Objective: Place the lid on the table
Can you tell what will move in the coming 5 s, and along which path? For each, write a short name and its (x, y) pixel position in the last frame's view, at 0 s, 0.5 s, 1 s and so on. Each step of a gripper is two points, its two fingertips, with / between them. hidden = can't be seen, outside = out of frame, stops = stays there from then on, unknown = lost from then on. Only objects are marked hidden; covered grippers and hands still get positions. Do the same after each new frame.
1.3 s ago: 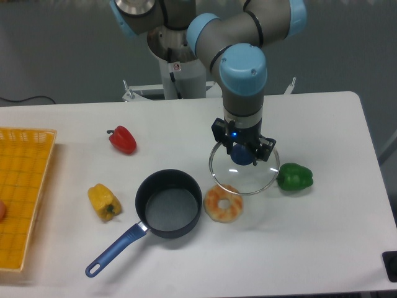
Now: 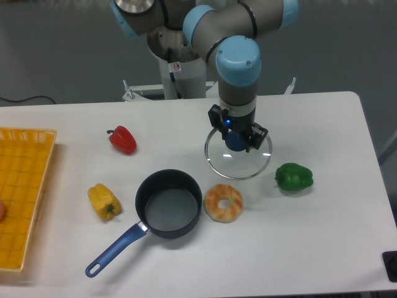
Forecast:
glass lid with blue knob: (238, 150) (231, 148) (225, 145) (220, 144) (218, 145) (217, 146) (216, 148) (215, 150) (213, 151) (213, 154) (212, 155)
gripper: (245, 148)/(229, 140) (235, 143)/(220, 134) (228, 142)/(214, 133) (225, 145)/(212, 135) (222, 147)/(209, 137) (222, 148)/(208, 139) (220, 151)/(207, 141) (220, 151)/(207, 142) (218, 155)/(205, 145) stops

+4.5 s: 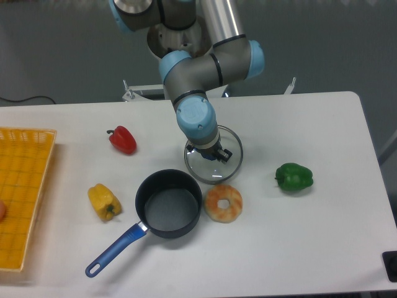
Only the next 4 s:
glass lid with blue knob: (213, 154) (212, 155) (211, 156) (210, 157) (209, 159) (208, 161) stops
gripper: (218, 156)/(205, 147) (218, 157)/(205, 148) (216, 158)/(202, 149) (217, 159)/(201, 148) (217, 161)/(199, 148) (216, 162)/(198, 149) (217, 163)/(197, 149) (231, 169)/(204, 153) (247, 162)/(216, 148)

